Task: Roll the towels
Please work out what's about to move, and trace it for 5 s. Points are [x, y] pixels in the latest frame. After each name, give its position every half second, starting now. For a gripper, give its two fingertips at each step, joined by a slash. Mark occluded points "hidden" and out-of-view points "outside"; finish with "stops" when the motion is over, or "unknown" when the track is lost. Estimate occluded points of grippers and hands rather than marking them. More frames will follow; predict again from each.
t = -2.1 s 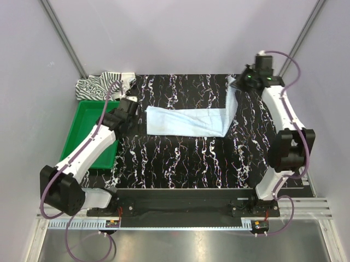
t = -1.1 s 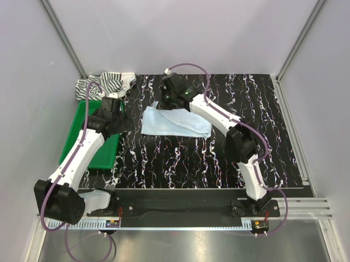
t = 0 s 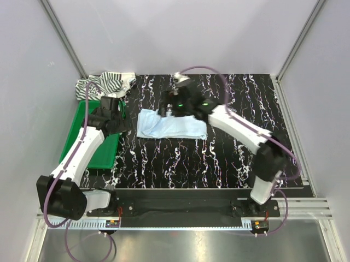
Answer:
light blue towel: [171, 124] [173, 124] [173, 125] [183, 135] [188, 144] [189, 145] [188, 144] [188, 144] [188, 144] [184, 144] [182, 144]
robot's left gripper: [111, 131]/[130, 127] [124, 137]/[143, 137] [124, 137]/[142, 137] [147, 130]/[165, 134] [168, 133]/[176, 136] [162, 127]/[162, 127] [147, 127]/[164, 131] [154, 137]/[171, 139] [156, 145]/[172, 145] [153, 138]/[168, 137] [155, 124]/[172, 127]
robot's right gripper: [160, 113]/[176, 112] [197, 132]/[209, 136] [200, 137]/[201, 137] [211, 156]/[211, 156] [215, 163]/[215, 163] [215, 164]/[216, 164] [210, 161]/[220, 166] [217, 153]/[218, 153] [211, 160]/[211, 160] [211, 165]/[211, 165] [212, 138]/[224, 145]

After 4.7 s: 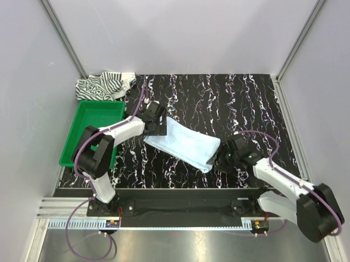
light blue towel: [182, 144] [182, 144] [182, 144] [182, 144] [183, 144] [182, 145] [180, 148] [179, 149] [178, 149] stops
robot's left gripper: [147, 133]/[163, 133] [170, 135]/[186, 142] [202, 165]/[214, 177] [204, 166]/[211, 173] [206, 170]/[206, 170] [200, 175]/[200, 175] [193, 179]/[193, 179] [188, 182]/[188, 182] [179, 181]/[179, 181] [173, 177]/[173, 177] [172, 176]/[172, 176]
robot's right gripper: [208, 163]/[214, 167] [224, 132]/[236, 139] [238, 132]/[248, 141] [235, 136]/[245, 144] [235, 138]/[245, 145] [230, 138]/[238, 146] [207, 156]/[207, 156] [201, 164]/[201, 164] [196, 160]/[203, 163] [204, 128]/[212, 130] [198, 162]/[198, 162]

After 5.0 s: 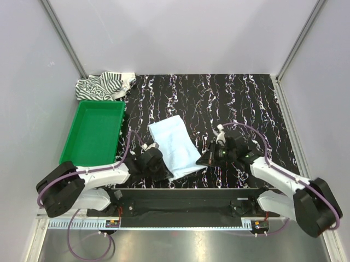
light blue towel: [176, 148] [173, 146] [172, 145] [170, 144] [169, 144] [169, 144] [172, 142] [177, 141] [182, 145] [186, 148] [187, 147]
robot's left gripper: [172, 176]/[172, 176] [170, 174]/[170, 174] [169, 174]/[169, 174] [151, 173]/[161, 170] [167, 166]/[174, 170] [168, 169]/[175, 175] [173, 165]/[178, 168] [178, 162]/[181, 164] [184, 169]/[187, 170] [188, 171]/[190, 171] [192, 168]/[193, 167]
robot's right gripper: [196, 163]/[196, 163] [187, 168]/[187, 168] [182, 166]/[182, 166] [180, 165]/[180, 165] [180, 165]/[180, 165] [180, 166]/[180, 166] [181, 165]/[181, 165] [187, 158]/[192, 160] [215, 132]/[227, 135] [208, 155]/[219, 158] [198, 165]/[207, 169]

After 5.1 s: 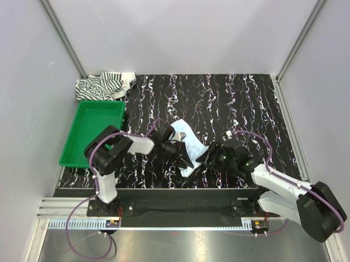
robot's left gripper: [192, 168]/[194, 167] [190, 171]/[191, 170] [183, 166]/[192, 166] [182, 161]/[192, 170] [188, 172]/[196, 184] [190, 177]/[191, 178] [196, 177]/[198, 179] [197, 176]/[199, 177] [196, 173]/[198, 172] [196, 171]/[197, 170] [197, 170]/[198, 169]
robot's right gripper: [197, 160]/[205, 165] [200, 161]/[201, 162] [202, 159]/[202, 159] [203, 167]/[203, 167] [205, 165]/[205, 165] [208, 165]/[208, 165] [214, 147]/[225, 152] [229, 120]/[239, 125] [212, 153]/[212, 153] [202, 152]/[202, 152] [198, 149]/[198, 149]

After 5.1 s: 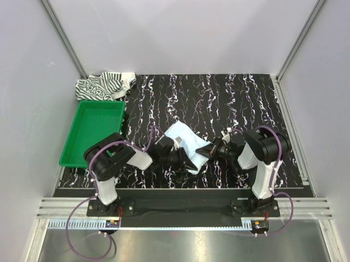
robot's left gripper: [196, 170]/[197, 169] [174, 162]/[189, 161] [190, 163]/[200, 172] [188, 162]/[197, 173] [186, 164]/[187, 165] [189, 166]/[189, 167] [192, 170]/[193, 170] [188, 166]/[188, 166] [190, 162]/[190, 162] [187, 167]/[187, 167] [187, 165]/[187, 165]
robot's right gripper: [197, 150]/[197, 150] [197, 147]/[197, 147] [197, 148]/[197, 148] [197, 148]/[197, 148] [197, 148]/[197, 148] [198, 142]/[202, 145] [213, 117]/[224, 123] [218, 122]/[228, 126] [205, 142]/[206, 143] [191, 139]/[192, 140] [187, 141]/[187, 141]

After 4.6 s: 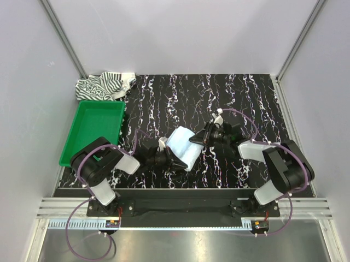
light blue towel: [184, 147] [184, 147] [184, 147] [183, 147] [182, 147] [182, 146] [183, 146] [187, 147] [191, 151] [190, 150] [188, 151]
robot's left gripper: [187, 166]/[187, 166] [185, 167]/[187, 164] [170, 169]/[180, 163] [177, 150]/[190, 157] [184, 157]/[194, 169] [179, 152]/[189, 163] [180, 154]/[182, 156] [184, 156]/[186, 157] [192, 158]/[194, 159] [189, 157]/[191, 156] [187, 158]/[188, 157]
robot's right gripper: [190, 139]/[190, 140] [186, 139]/[186, 139] [184, 140]/[185, 140] [182, 142]/[182, 142] [182, 142]/[182, 142] [182, 142]/[182, 142] [181, 140]/[183, 141] [210, 112]/[221, 118] [219, 123]/[231, 130] [208, 147]/[213, 151] [192, 142]/[192, 142]

